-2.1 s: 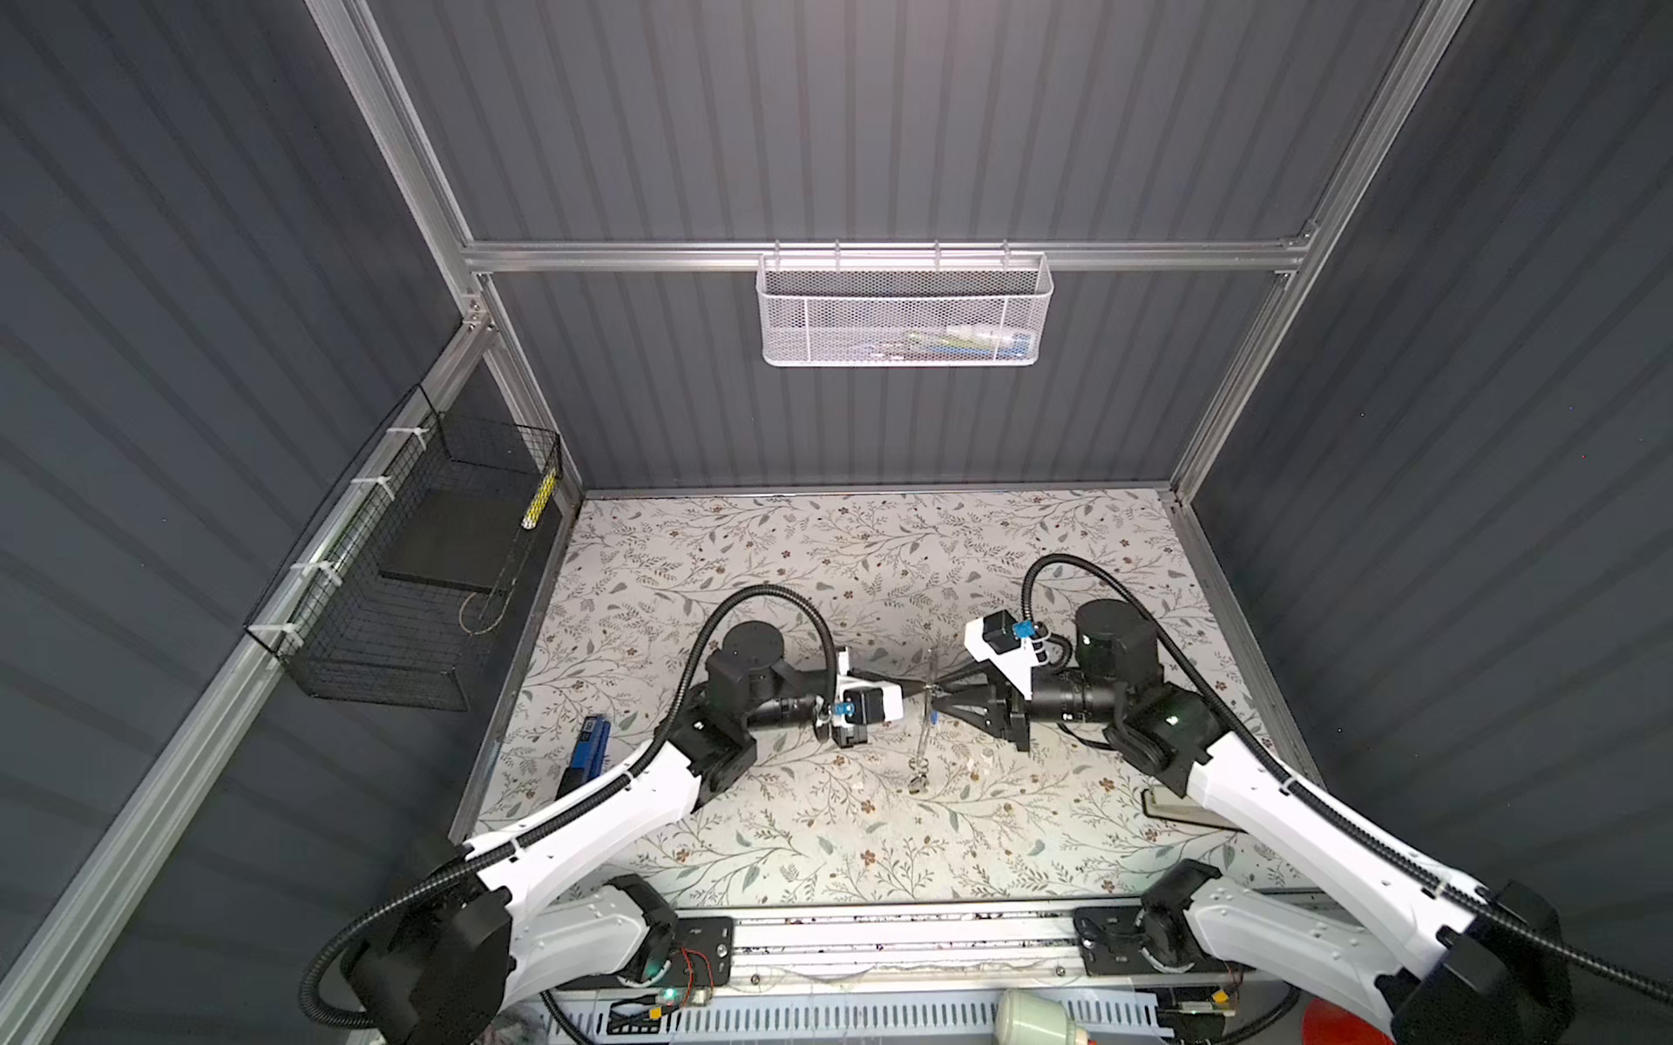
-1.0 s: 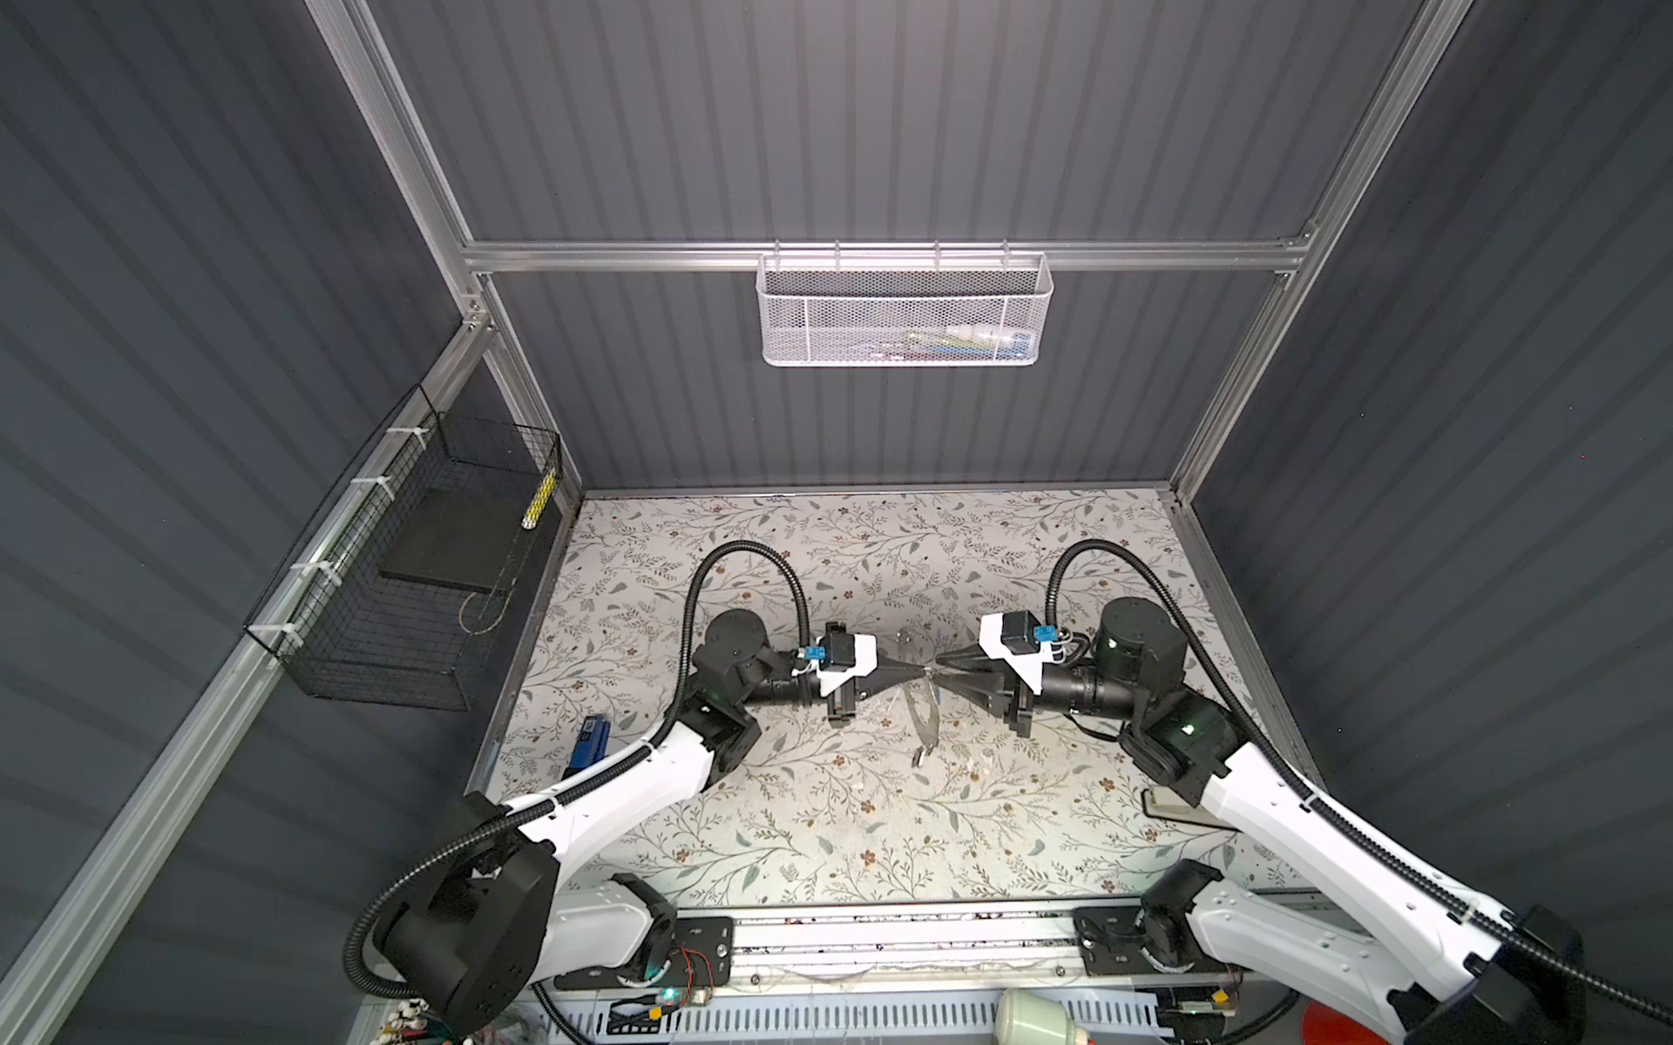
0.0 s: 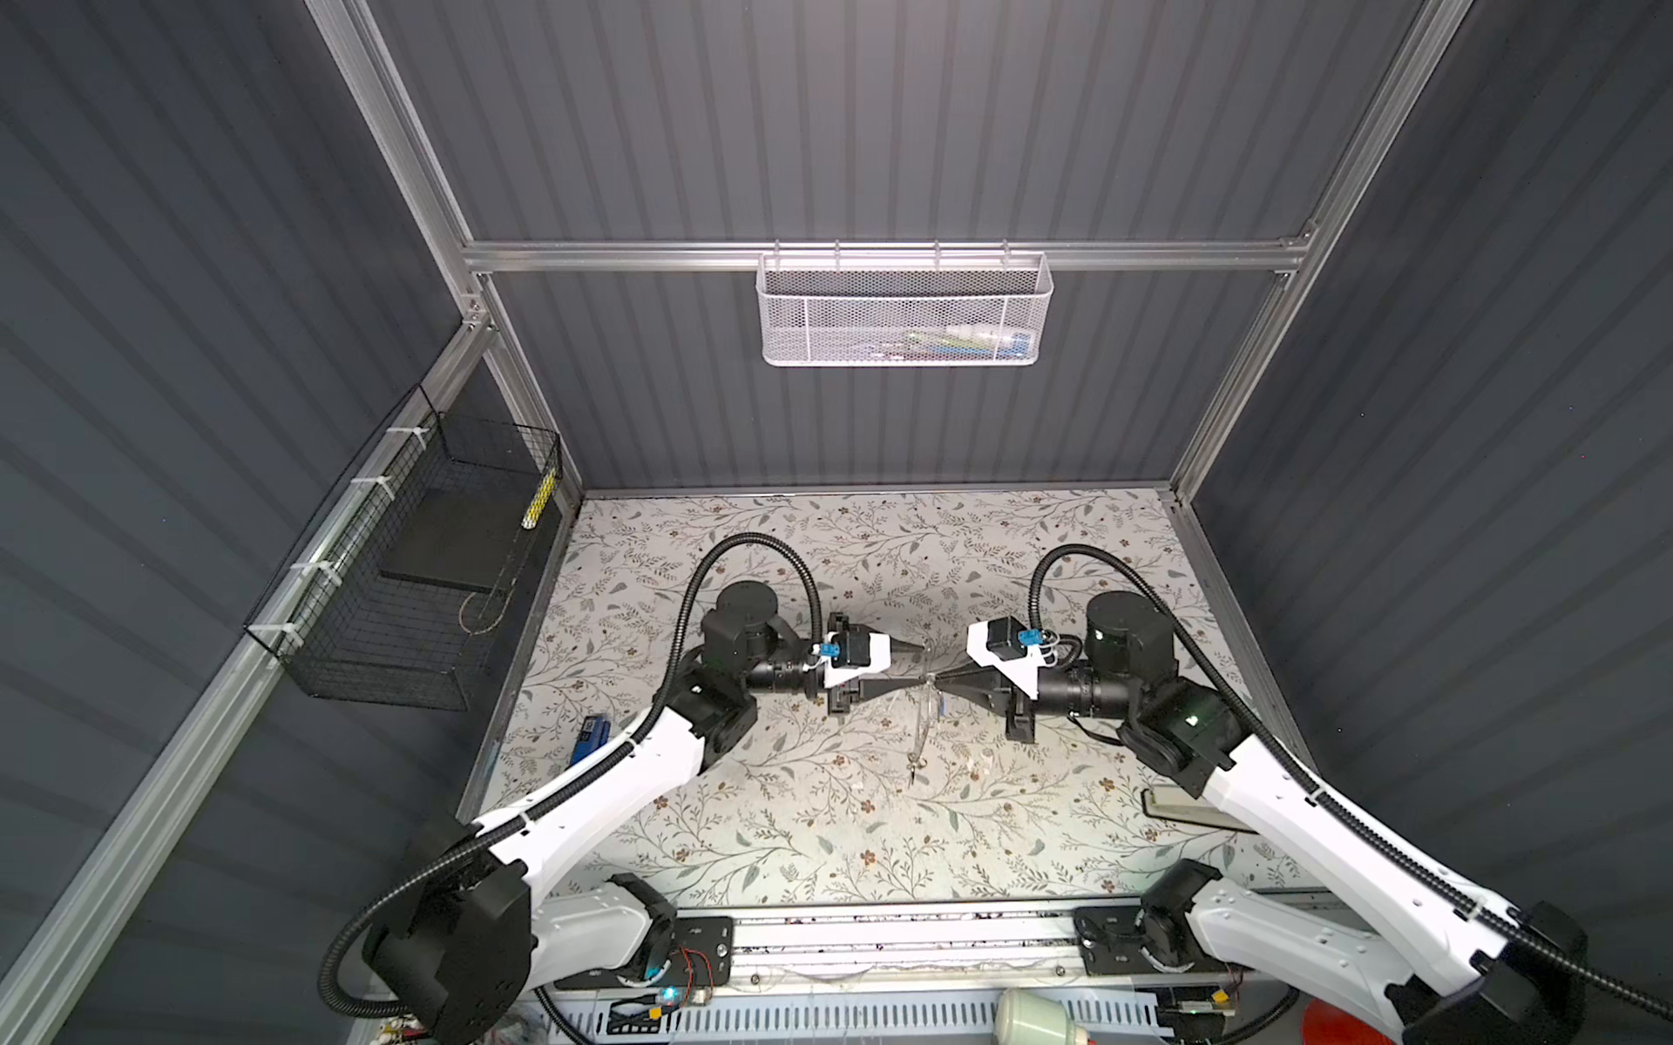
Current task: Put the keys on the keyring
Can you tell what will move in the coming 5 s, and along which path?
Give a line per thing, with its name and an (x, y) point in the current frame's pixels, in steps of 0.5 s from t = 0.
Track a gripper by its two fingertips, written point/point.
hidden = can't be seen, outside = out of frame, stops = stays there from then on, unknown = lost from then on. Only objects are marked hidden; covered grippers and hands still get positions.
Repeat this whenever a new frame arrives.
large flat metal keyring: (923, 716) (926, 727) (930, 731) (934, 731) (942, 709) (938, 685) (936, 675) (934, 670) (929, 668) (918, 658) (925, 670)
small dark key: (912, 771) (917, 793) (919, 794) (917, 801) (927, 767) (933, 735) (924, 752) (922, 733) (923, 742) (900, 717) (900, 733)
blue-headed key: (938, 703) (940, 709) (943, 713) (948, 709) (953, 693) (952, 668) (951, 642) stops
robot's left gripper: (924, 652)/(925, 680) (937, 683)/(935, 702) (936, 676)/(935, 691) (940, 686)/(940, 686) (944, 678)/(944, 678) (940, 642)/(940, 642) (944, 624)/(944, 624) (941, 620)/(941, 620) (939, 614)/(939, 614) (924, 610)/(924, 610) (934, 631)/(934, 631)
robot's right gripper: (937, 682)/(937, 682) (942, 695)/(942, 695) (943, 697)/(943, 696) (946, 693)/(946, 693) (956, 690)/(964, 662) (961, 682)/(973, 653) (950, 649)/(962, 629) (944, 642)/(948, 634) (935, 643)/(936, 642) (962, 662)/(975, 631) (954, 654)/(959, 637)

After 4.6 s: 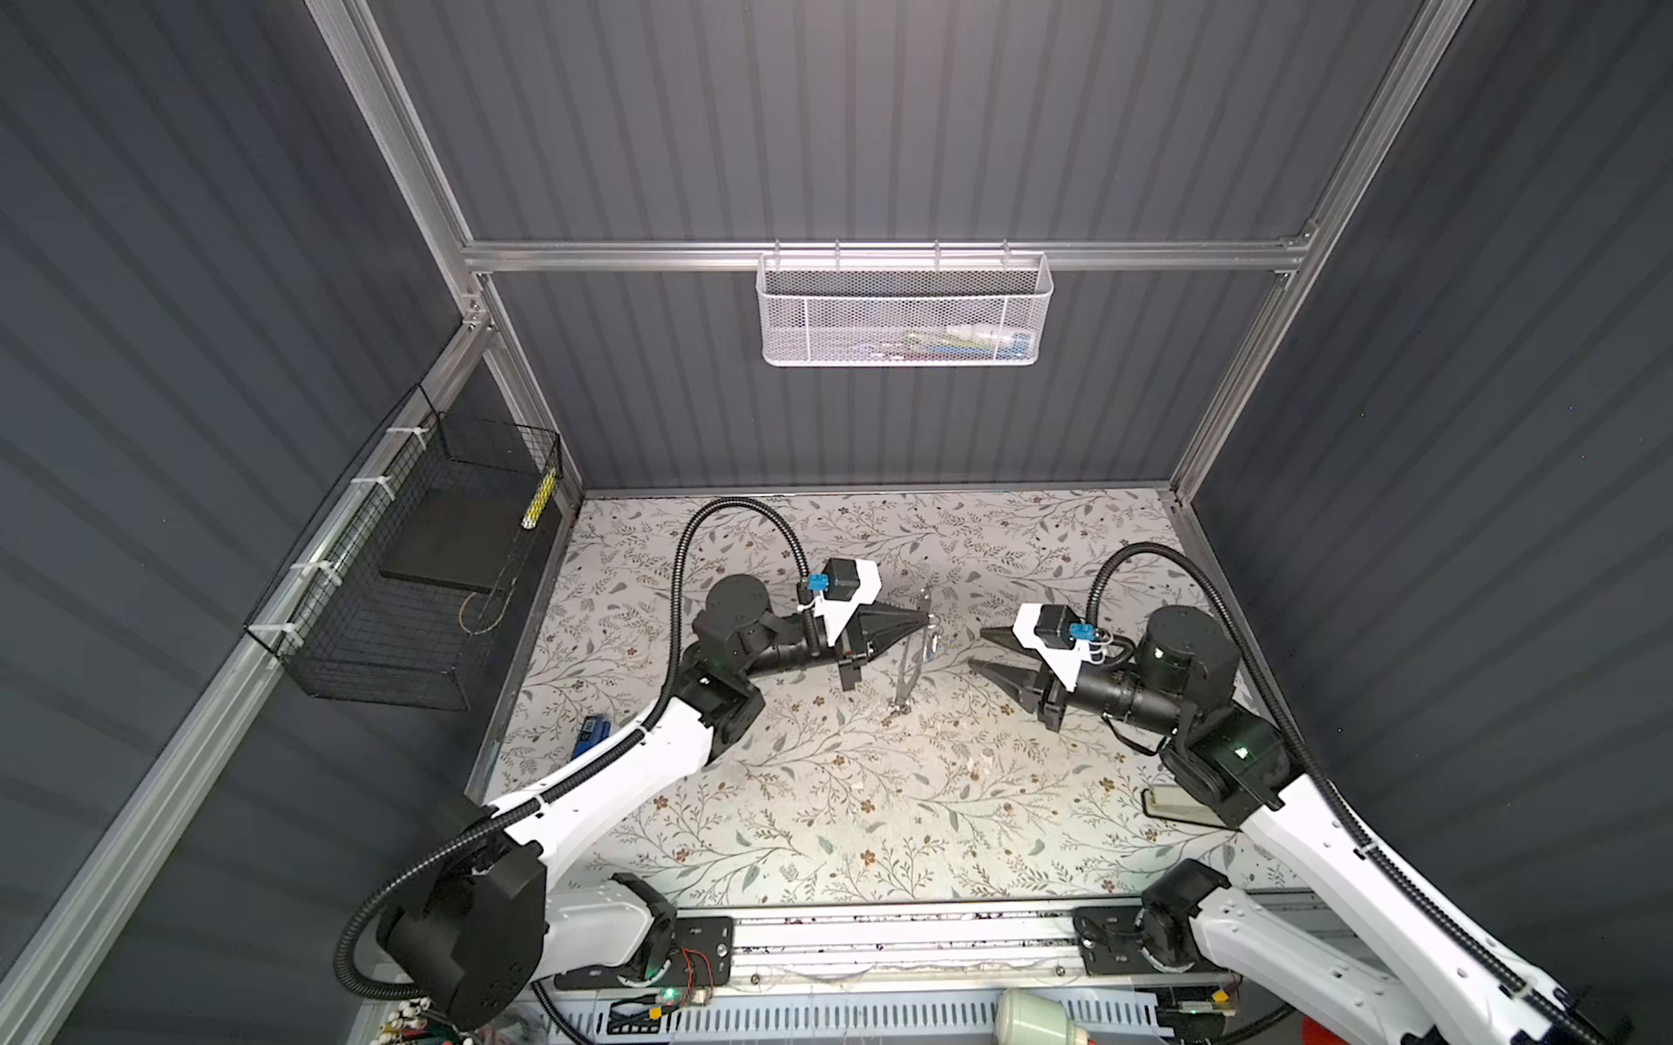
large flat metal keyring: (915, 656) (928, 675) (937, 681) (922, 676) (933, 690) (951, 713) (951, 711) (941, 711) (952, 701) (965, 692) (963, 685)
small dark key: (894, 711) (903, 741) (938, 758) (888, 742) (906, 759) (944, 775) (946, 773) (925, 773) (931, 764) (949, 755) (945, 747)
blue-headed key: (933, 640) (942, 647) (944, 648) (943, 650) (952, 674) (962, 695) (962, 695) (959, 692) (972, 686) (986, 669) (988, 663)
robot's left gripper: (927, 619)/(927, 619) (935, 632)/(935, 632) (937, 633)/(937, 633) (936, 635)/(936, 635) (930, 614)/(931, 626) (943, 654)/(943, 669) (950, 657)/(950, 671) (952, 667)/(952, 667) (964, 663)/(964, 663) (974, 647)/(974, 647) (978, 638)/(978, 638)
robot's right gripper: (970, 661)/(980, 634) (952, 651)/(956, 636) (945, 641)/(947, 633) (941, 641)/(942, 641) (954, 651)/(954, 651) (959, 673)/(959, 672) (959, 673)/(959, 672) (957, 674)/(958, 673) (978, 693)/(989, 660) (983, 686)/(997, 654) (972, 670)/(986, 641)

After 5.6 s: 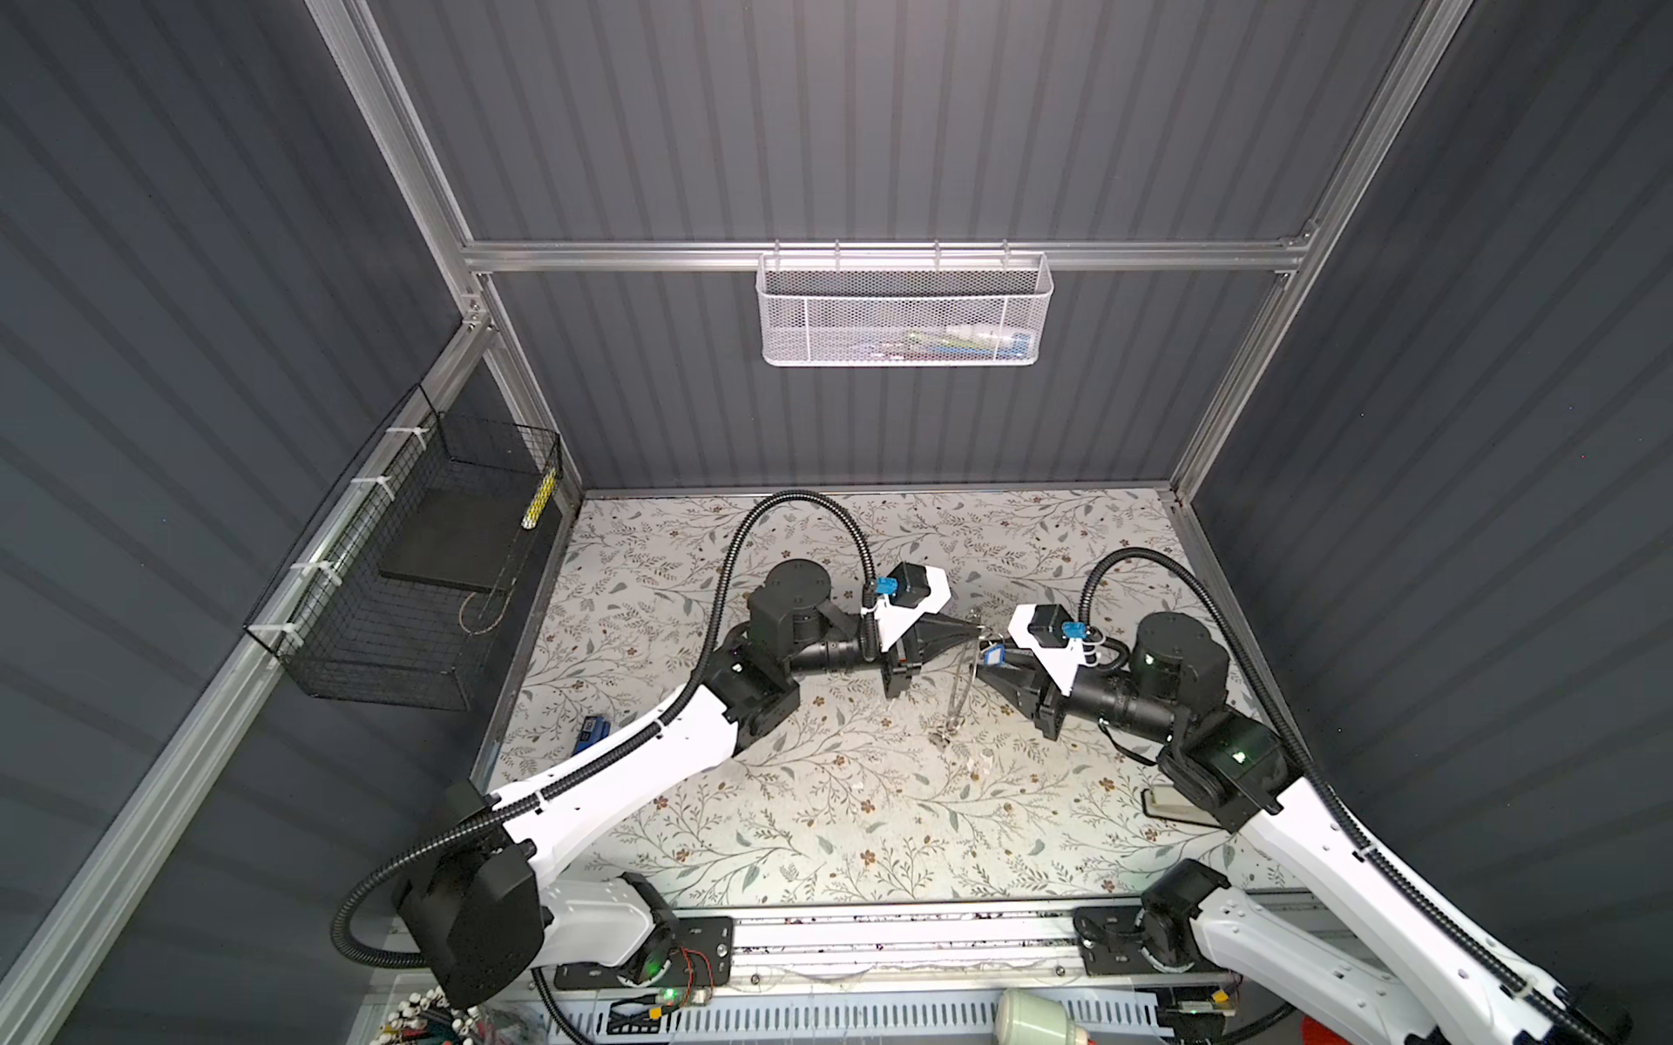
blue-headed key: (991, 656) (980, 664) (978, 665) (976, 666) stops
robot's right gripper: (972, 666)/(981, 646) (968, 671)/(969, 668) (965, 682)/(966, 679) (972, 690)/(979, 657) (973, 656)/(980, 638) (977, 640)/(982, 628) (969, 644)/(969, 644) (962, 651)/(962, 650) (963, 654)/(964, 644) (985, 652)/(990, 632) (966, 649)/(968, 636)

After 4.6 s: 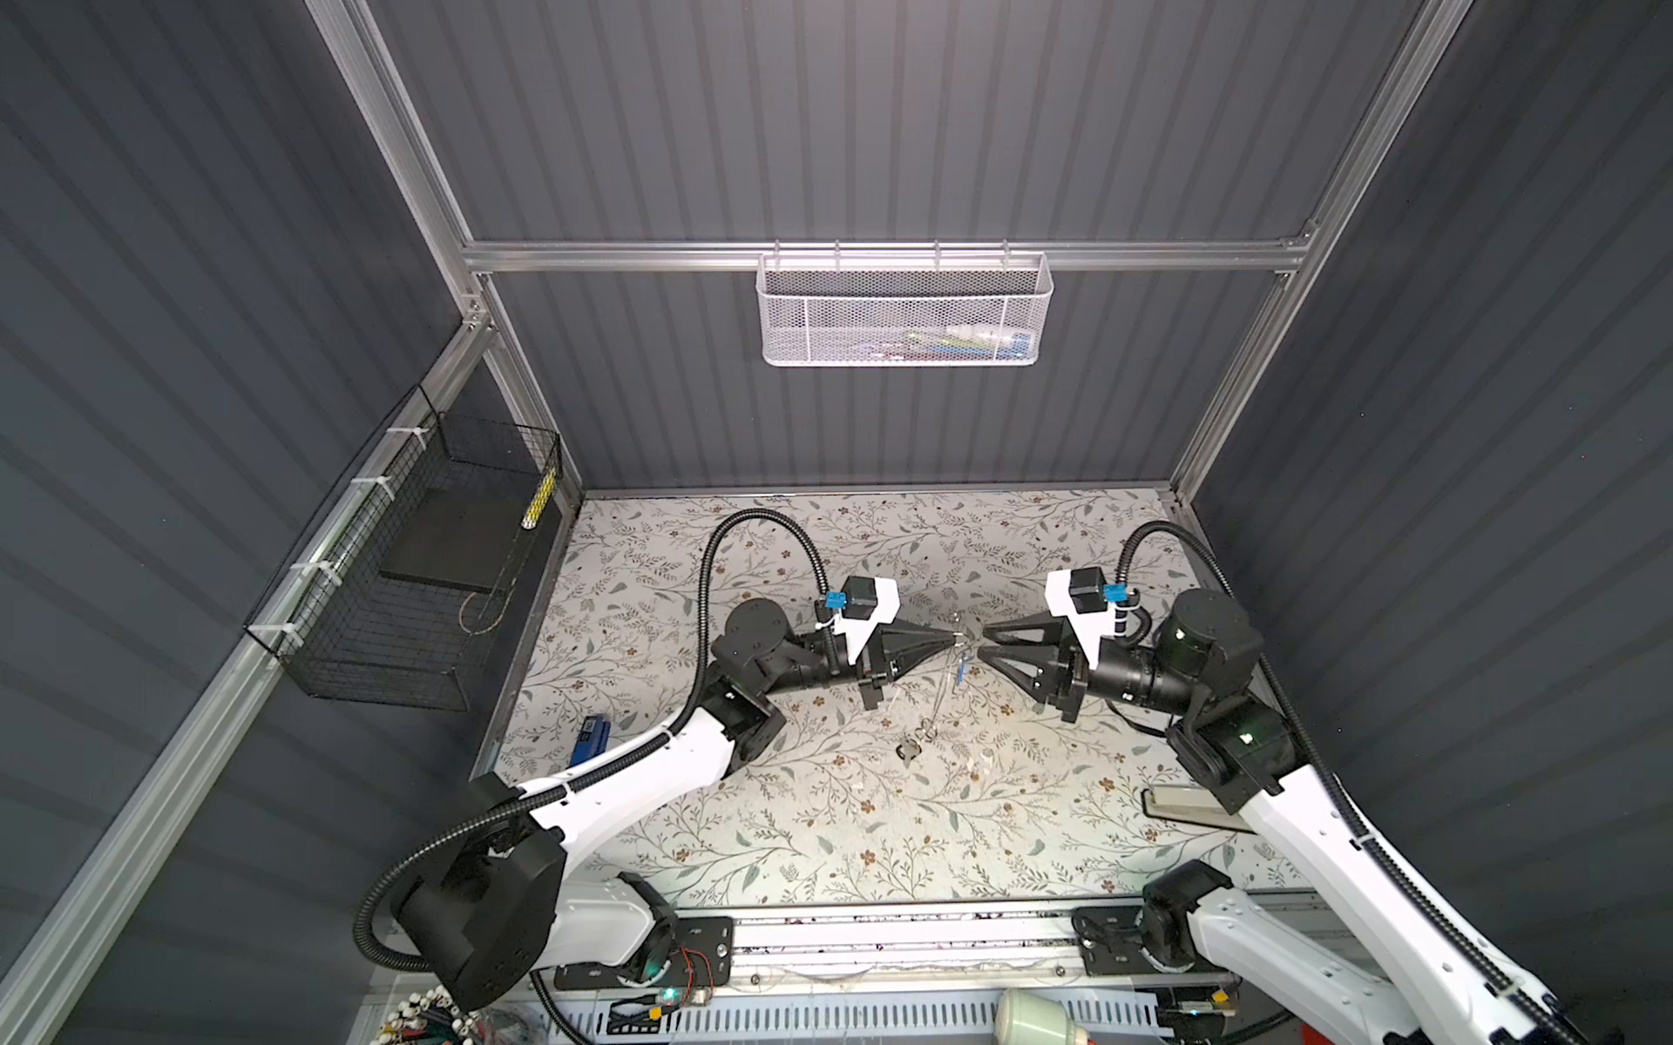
large flat metal keyring: (946, 679) (943, 679) (947, 684) (953, 698) (953, 708) (952, 712) (951, 715) (950, 713) (949, 711) (968, 683) (973, 654)
small dark key: (907, 750) (913, 746) (924, 748) (931, 751) (929, 756) (927, 763) (926, 769) (931, 776) (935, 782) (967, 746) (967, 710)
blue-headed key: (965, 666) (963, 668) (965, 670) (973, 689) (976, 701) (972, 704) (970, 703) (968, 692) (967, 681) (978, 650) (982, 622)
robot's left gripper: (954, 638)/(954, 638) (956, 641)/(956, 641) (955, 621)/(959, 640) (943, 634)/(945, 655) (962, 654)/(962, 674) (965, 654)/(965, 672) (966, 669)/(966, 675) (967, 679)/(967, 679) (957, 674)/(957, 674) (967, 628)/(967, 628) (970, 606)/(970, 606)
robot's right gripper: (978, 651)/(983, 632) (964, 647)/(966, 638) (966, 646)/(966, 646) (975, 663)/(976, 663) (976, 677)/(976, 676) (973, 680)/(973, 680) (971, 682)/(971, 682) (972, 685)/(973, 682) (991, 693)/(1003, 663) (981, 672)/(994, 644) (975, 639)/(987, 617)

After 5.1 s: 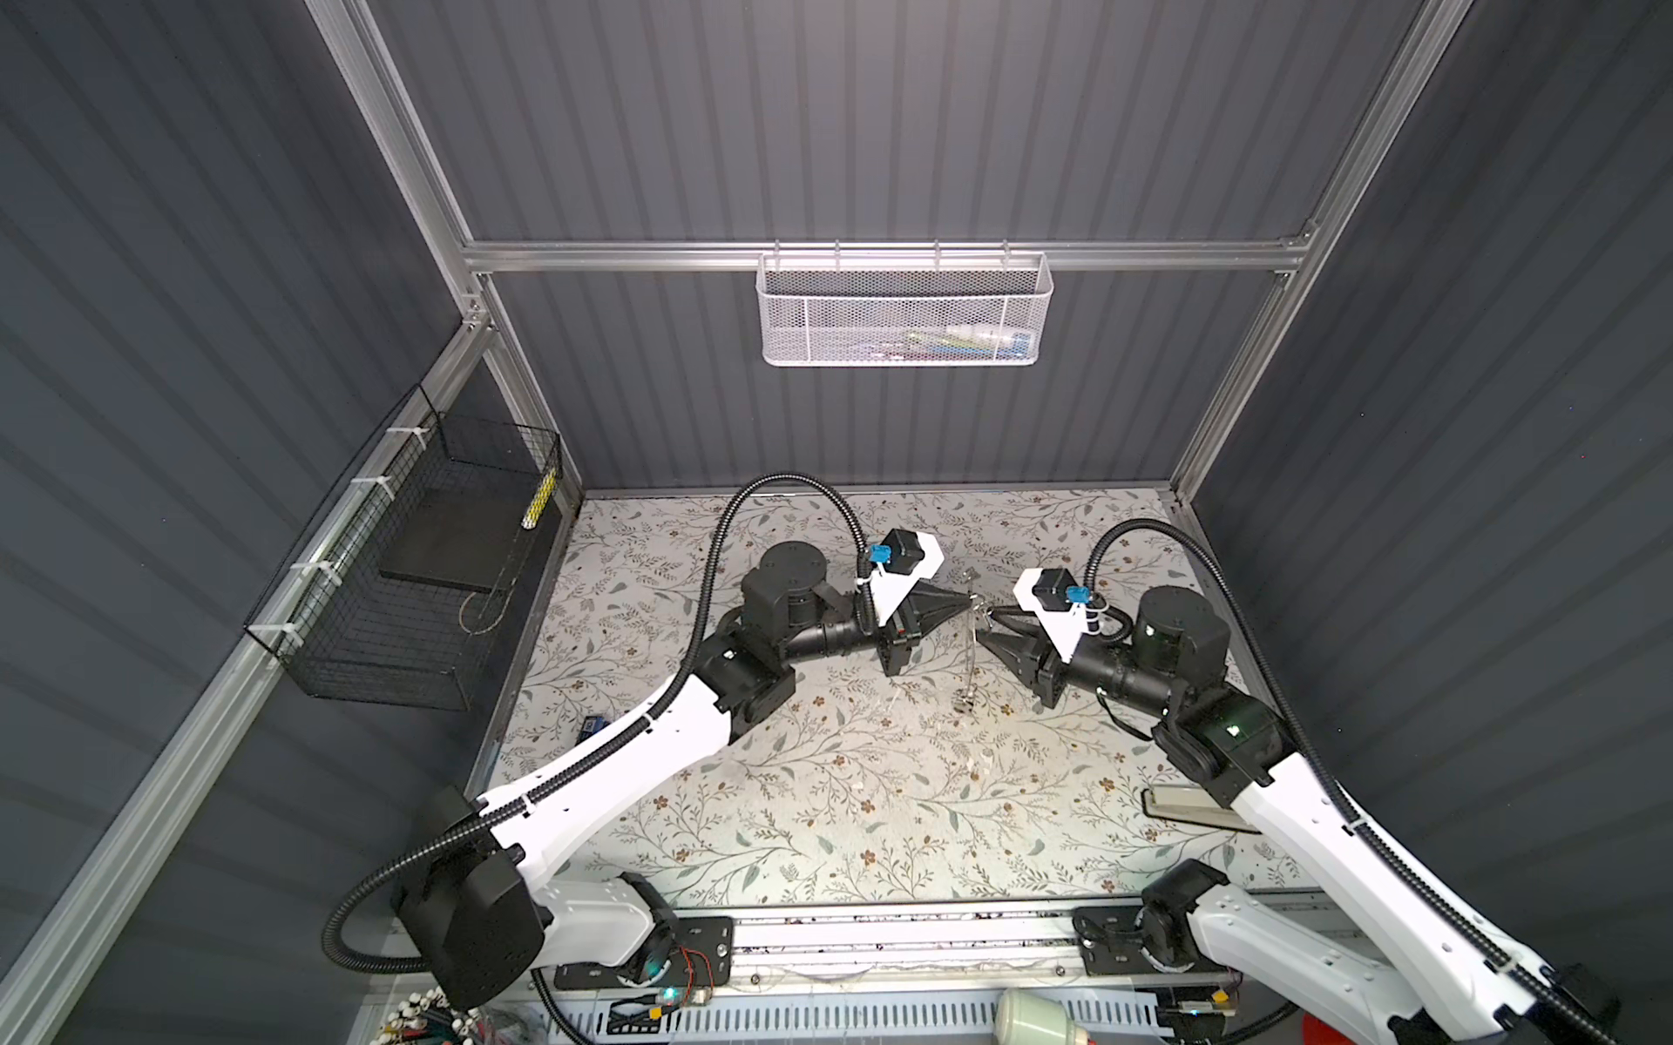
large flat metal keyring: (973, 648) (965, 648) (957, 639) (954, 629) (962, 648) (962, 660) (958, 660) (951, 658) (942, 653) (923, 651) (897, 651)
small dark key: (965, 703) (946, 718) (943, 711) (935, 689) (948, 714) (970, 724) (967, 718) (962, 722) (968, 723) (948, 711) (912, 690)
robot's left gripper: (970, 602)/(970, 602) (975, 597)/(975, 597) (978, 593)/(978, 593) (980, 595)/(980, 595) (976, 605)/(976, 606) (966, 618)/(966, 619) (963, 624)/(963, 624) (959, 630)/(959, 631) (894, 586)/(917, 624) (786, 573)/(838, 608) (841, 639)/(859, 670)
robot's right gripper: (976, 633)/(988, 613) (982, 616)/(989, 606) (980, 617)/(981, 616) (967, 625)/(968, 624) (980, 623)/(981, 622) (985, 620)/(986, 619) (978, 622)/(979, 620) (978, 626)/(979, 625) (969, 624)/(970, 622) (880, 620)/(881, 618) (883, 621)/(883, 620)

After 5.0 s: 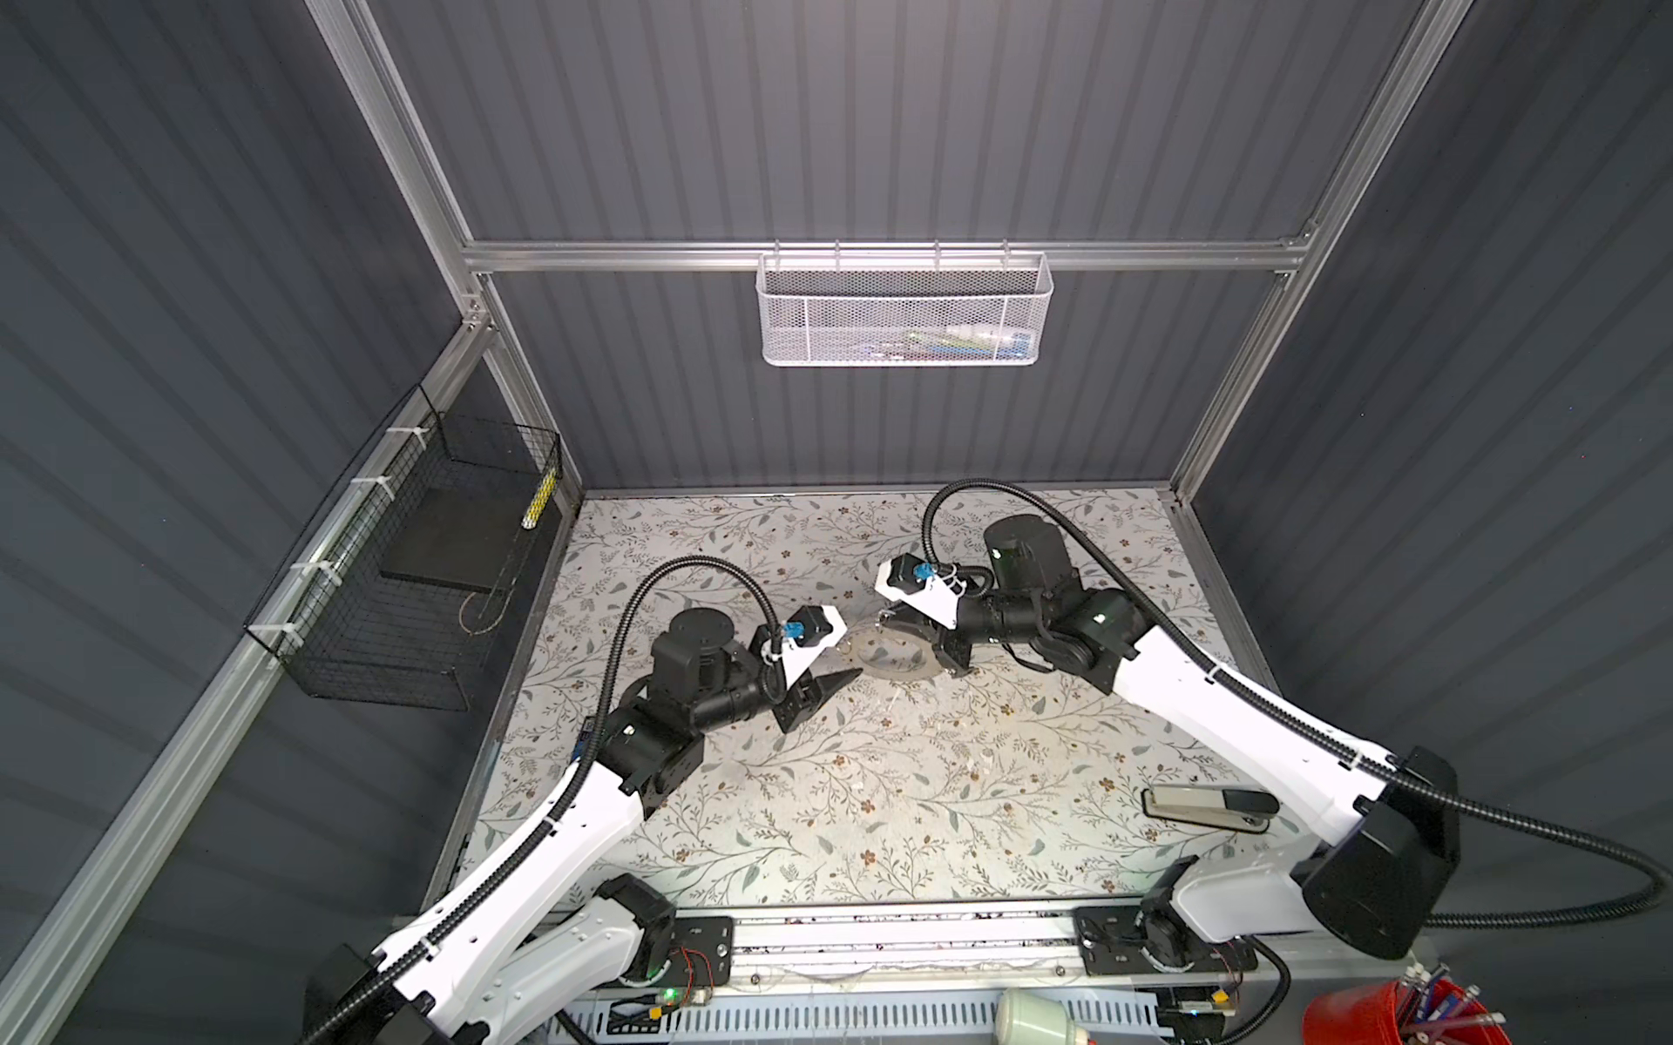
large flat metal keyring: (897, 651) (902, 684) (898, 682) (893, 678) (889, 673) (885, 663) (886, 667) (883, 679) stops
small dark key: (912, 690) (891, 734) (915, 717) (927, 708) (897, 732) (896, 718) (913, 713) (919, 724) (925, 724) (933, 716) (937, 714)
robot's left gripper: (841, 639)/(859, 670) (888, 659)/(900, 688) (882, 653)/(894, 678) (874, 637)/(888, 659) (831, 619)/(848, 637) (861, 638)/(875, 662) (872, 637)/(882, 653) (874, 639)/(880, 647) (882, 647)/(883, 648) (884, 658)/(884, 658) (891, 673)/(891, 674)
robot's right gripper: (883, 621)/(883, 620) (896, 650)/(896, 648) (895, 646)/(895, 644) (897, 646)/(897, 645) (892, 643)/(893, 640) (887, 630)/(888, 628) (884, 638)/(885, 636) (886, 639)/(887, 637) (891, 637)/(891, 635) (912, 650)/(913, 645) (919, 658)/(920, 653)

